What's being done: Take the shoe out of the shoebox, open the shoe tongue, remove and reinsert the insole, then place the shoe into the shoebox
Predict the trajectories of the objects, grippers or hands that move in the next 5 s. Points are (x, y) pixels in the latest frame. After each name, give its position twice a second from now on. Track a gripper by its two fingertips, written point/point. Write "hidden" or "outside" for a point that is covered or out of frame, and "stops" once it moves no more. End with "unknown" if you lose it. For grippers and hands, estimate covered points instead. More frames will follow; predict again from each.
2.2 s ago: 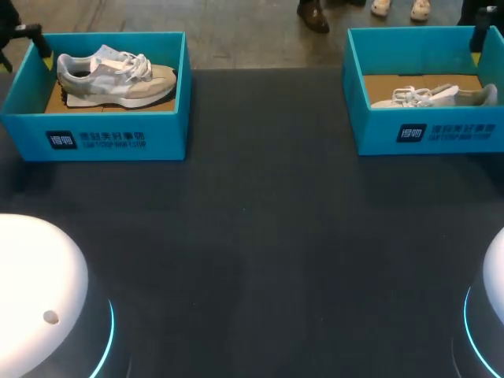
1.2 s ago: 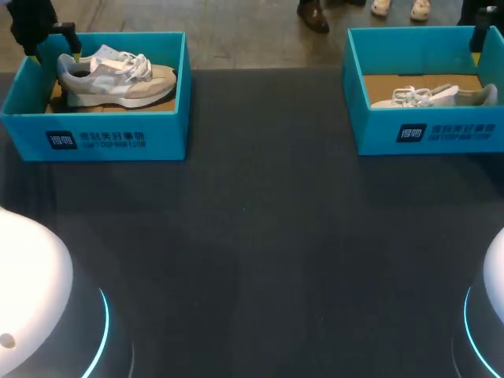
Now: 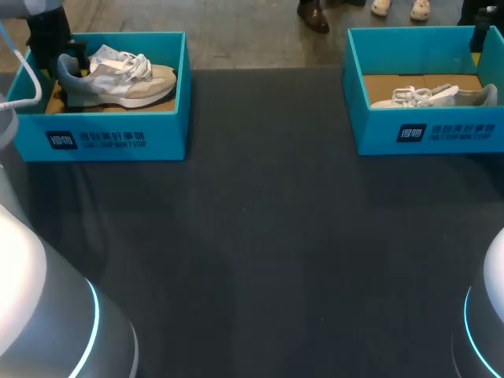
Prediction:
white and beige sneaker: (117, 80) (117, 80) (117, 80) (116, 77) (110, 65) (105, 53) (97, 40) (85, 25) (81, 23) (103, 55) (146, 107)
robot's left gripper: (82, 77)/(53, 77) (82, 83)/(55, 82) (77, 85)/(58, 84) (68, 86)/(61, 86) (65, 85)/(59, 85) (58, 67)/(51, 68) (44, 49)/(37, 49) (24, 32)/(16, 33) (7, 29)/outside (27, 70)/(16, 71) (65, 125)/(54, 125)

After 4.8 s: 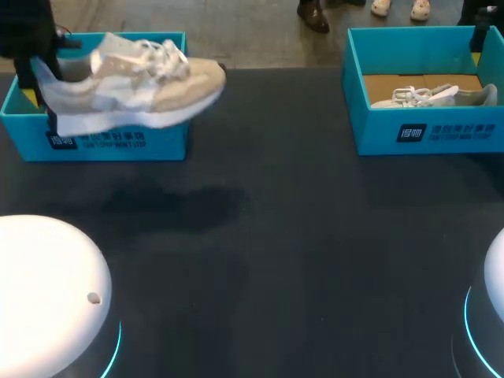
white and beige sneaker: (128, 87) (173, 137) (217, 183) (246, 216) (262, 236) (272, 246) (282, 252) stops
robot's left gripper: (51, 103)/(40, 103) (87, 149)/(76, 149) (131, 184)/(120, 183) (162, 219)/(152, 219) (180, 236)/(171, 236) (196, 247)/(187, 246) (209, 250)/(201, 249) (226, 249)/(201, 247) (236, 232)/(192, 236) (214, 198)/(172, 220) (185, 192)/(147, 224)

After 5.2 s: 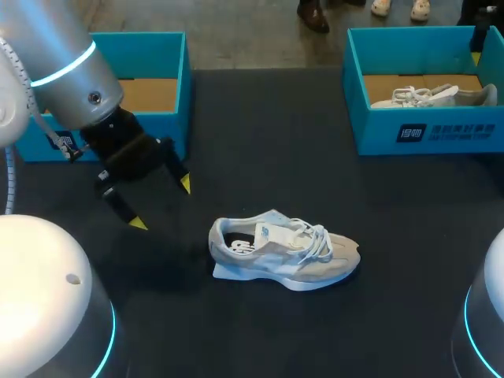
robot's left gripper: (184, 193)/(147, 226) (169, 195)/(143, 232) (149, 205)/(133, 243) (153, 213)/(140, 249) (159, 219)/(151, 254) (166, 225)/(158, 259) (179, 223)/(172, 256) (196, 223)/(190, 257) (205, 227)/(198, 261) (217, 228)/(210, 262) (227, 231)/(220, 264)

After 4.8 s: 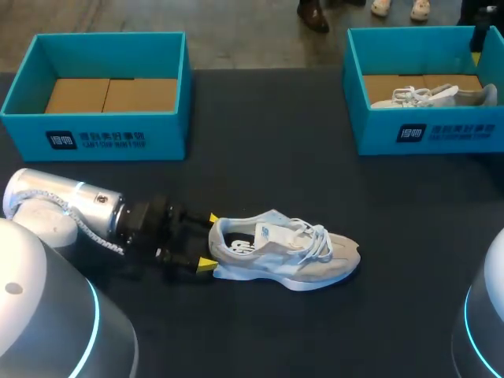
robot's left gripper: (224, 230)/(217, 263) (232, 232)/(225, 266) (240, 233)/(236, 266) (248, 235)/(244, 268) stops
robot's right gripper: (478, 64)/outside (478, 64)/outside (478, 64)/outside (478, 64)/outside (478, 64)/outside (475, 51)/outside (443, 64)/(492, 69) (442, 68)/(491, 72) (369, 104)/(418, 110) (315, 163)/(363, 177) (303, 176)/(351, 188)

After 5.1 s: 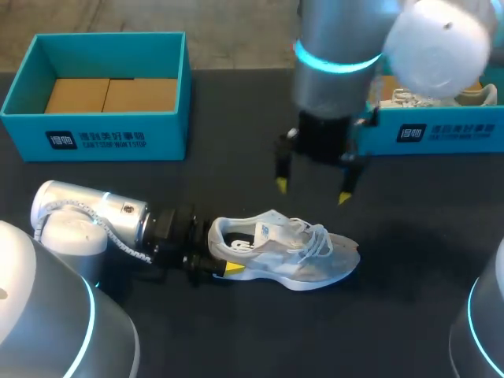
robot's right gripper: (287, 191)/(336, 201) (258, 211)/(307, 212) (238, 226)/(285, 221) (228, 239)/(272, 229) (240, 243)/(280, 227) (247, 241)/(286, 225) (261, 238)/(300, 225) (271, 239)/(312, 227) (277, 238)/(311, 233) (281, 239)/(303, 237) (288, 239)/(290, 239)

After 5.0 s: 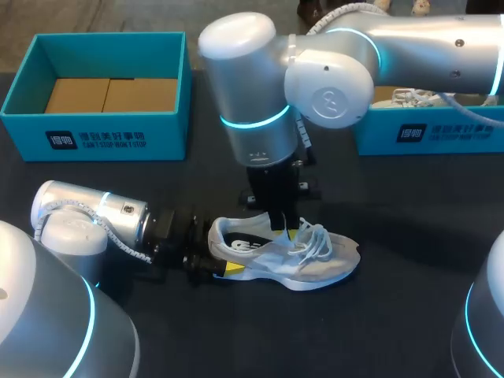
robot's right gripper: (288, 239)/(290, 239) (310, 232)/(312, 232) (340, 240)/(341, 240) (336, 235)/(347, 241) (309, 213)/(353, 228) (280, 206)/(324, 204) (270, 212)/(304, 190) (256, 217)/(268, 188) (257, 207)/(257, 205) (254, 216)/(254, 216) (256, 233)/(256, 233)

